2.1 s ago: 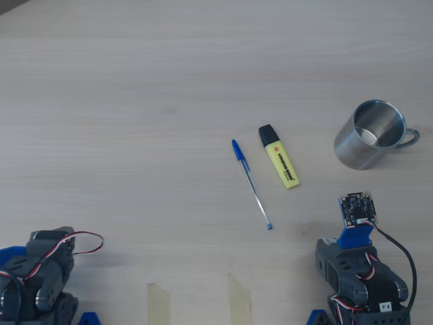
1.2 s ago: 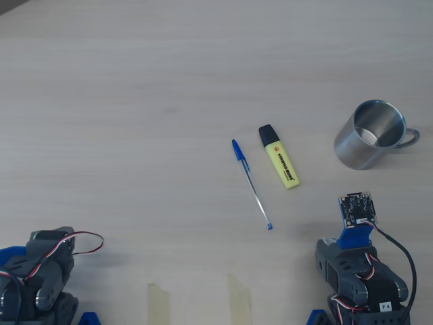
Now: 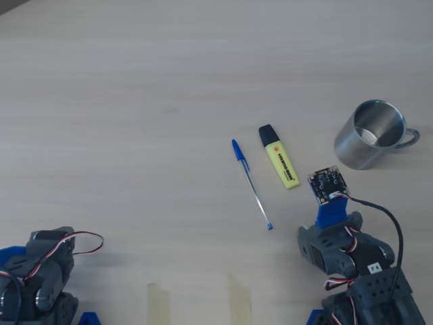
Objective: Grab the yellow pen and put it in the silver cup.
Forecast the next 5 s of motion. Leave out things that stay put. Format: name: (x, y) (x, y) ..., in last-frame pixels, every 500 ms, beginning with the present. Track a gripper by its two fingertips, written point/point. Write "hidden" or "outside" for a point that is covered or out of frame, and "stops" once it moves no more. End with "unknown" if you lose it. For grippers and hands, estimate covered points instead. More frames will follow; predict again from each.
yellow highlighter pen: (279, 156) (279, 156) (279, 156) (279, 156) (279, 156) (279, 156) (279, 156) (279, 157) (280, 155) (286, 131) (305, 89)
gripper: (303, 219)/(313, 183) (270, 197)/(275, 159) (256, 181)/(261, 144) (279, 160)/(291, 126) (276, 160)/(288, 127) (272, 163)/(282, 130) (270, 159)/(280, 126) (271, 158)/(274, 149) (272, 158)/(275, 149) (277, 134)/(281, 125) (288, 80)/(297, 74)

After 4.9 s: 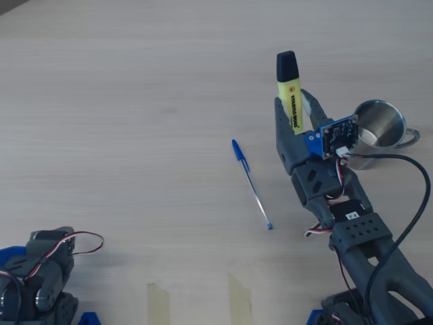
yellow highlighter pen: (292, 92) (357, 77) (413, 66) (422, 71) (424, 78) (426, 93) (421, 96) (419, 88) (419, 84) (417, 90) (406, 91)
gripper: (283, 89)/(291, 82) (356, 62)/(368, 60) (411, 62)/(424, 62) (412, 63)/(423, 62) (425, 76)/outside (423, 86)/outside (415, 93)/(425, 90) (415, 84)/(424, 81) (413, 79)/(423, 76) (412, 87)/(422, 84) (409, 88)/(418, 85)

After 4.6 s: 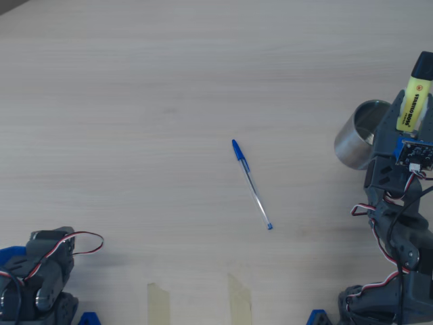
yellow highlighter pen: (417, 91) (403, 91) (392, 90) (391, 91) (389, 91) (391, 91) (395, 94) (392, 100) (387, 104) (385, 111) (376, 139)
gripper: (412, 87)/(422, 84) (403, 88)/(412, 85) (385, 88)/(394, 84) (383, 90)/(392, 86) (382, 92)/(390, 88) (384, 89)/(392, 85) (390, 91)/(399, 89) (385, 98)/(393, 95) (383, 100)/(391, 97) (383, 100)/(392, 97) (382, 100)/(400, 93)

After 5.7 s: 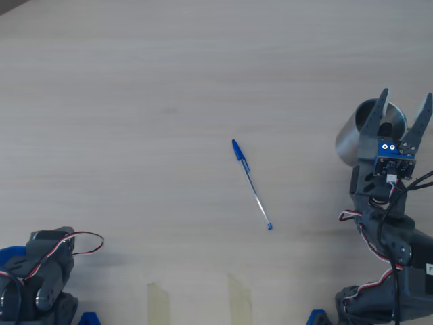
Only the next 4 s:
gripper: (394, 84)/(413, 79) (378, 86)/(399, 77) (372, 109)/(395, 99) (340, 141)/(361, 129) (318, 167)/(335, 152) (313, 220)/(325, 201) (320, 234)/(325, 224) (320, 235)/(320, 234) (320, 235)/(320, 234)

